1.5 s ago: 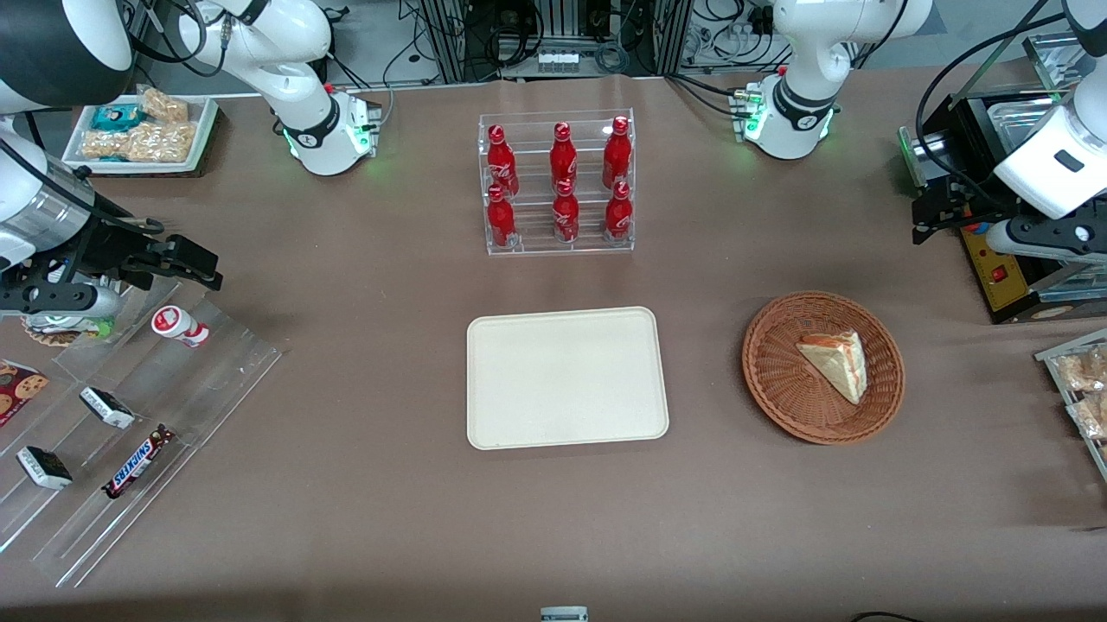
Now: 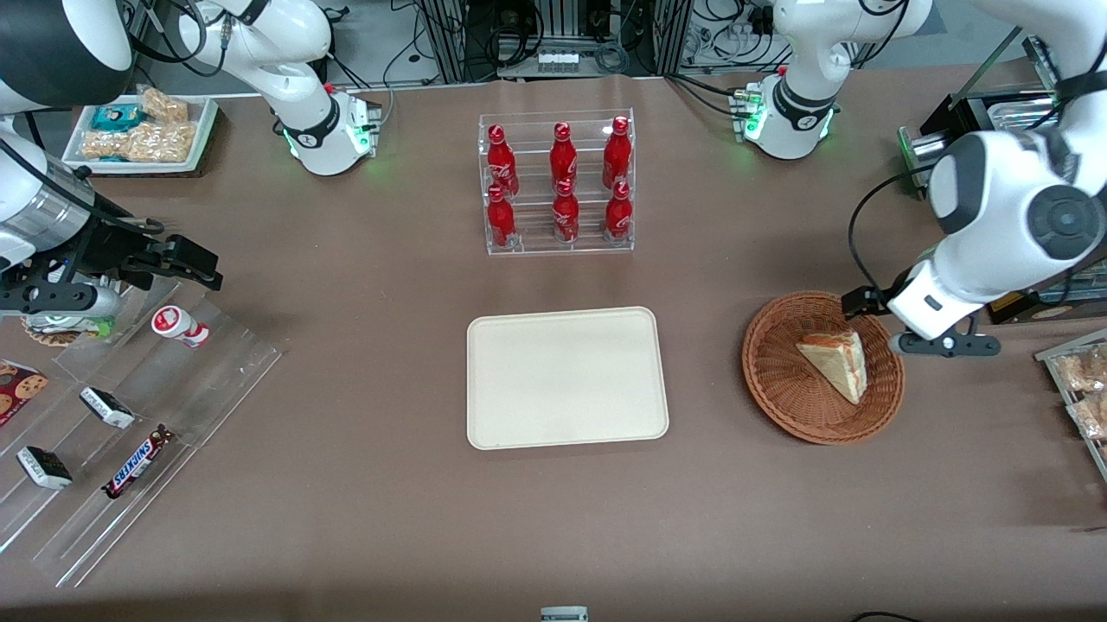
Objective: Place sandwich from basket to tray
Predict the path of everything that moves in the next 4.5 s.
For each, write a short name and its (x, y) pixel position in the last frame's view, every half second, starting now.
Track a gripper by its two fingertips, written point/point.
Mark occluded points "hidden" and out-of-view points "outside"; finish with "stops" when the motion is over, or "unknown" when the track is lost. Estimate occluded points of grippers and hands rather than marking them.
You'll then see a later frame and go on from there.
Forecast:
triangular sandwich: (837, 363) (837, 363) (837, 363) (836, 363) (793, 371) (680, 381) (589, 376) (567, 371) stops
right gripper: (899, 346)/(951, 344) (890, 355)/(926, 339) (872, 362)/(893, 336) (851, 369)/(866, 346) (806, 380)/(817, 363) (681, 388)/(700, 376) (578, 377)/(601, 374) (596, 373)/(623, 371) (687, 382)/(724, 377) (778, 391)/(825, 383)

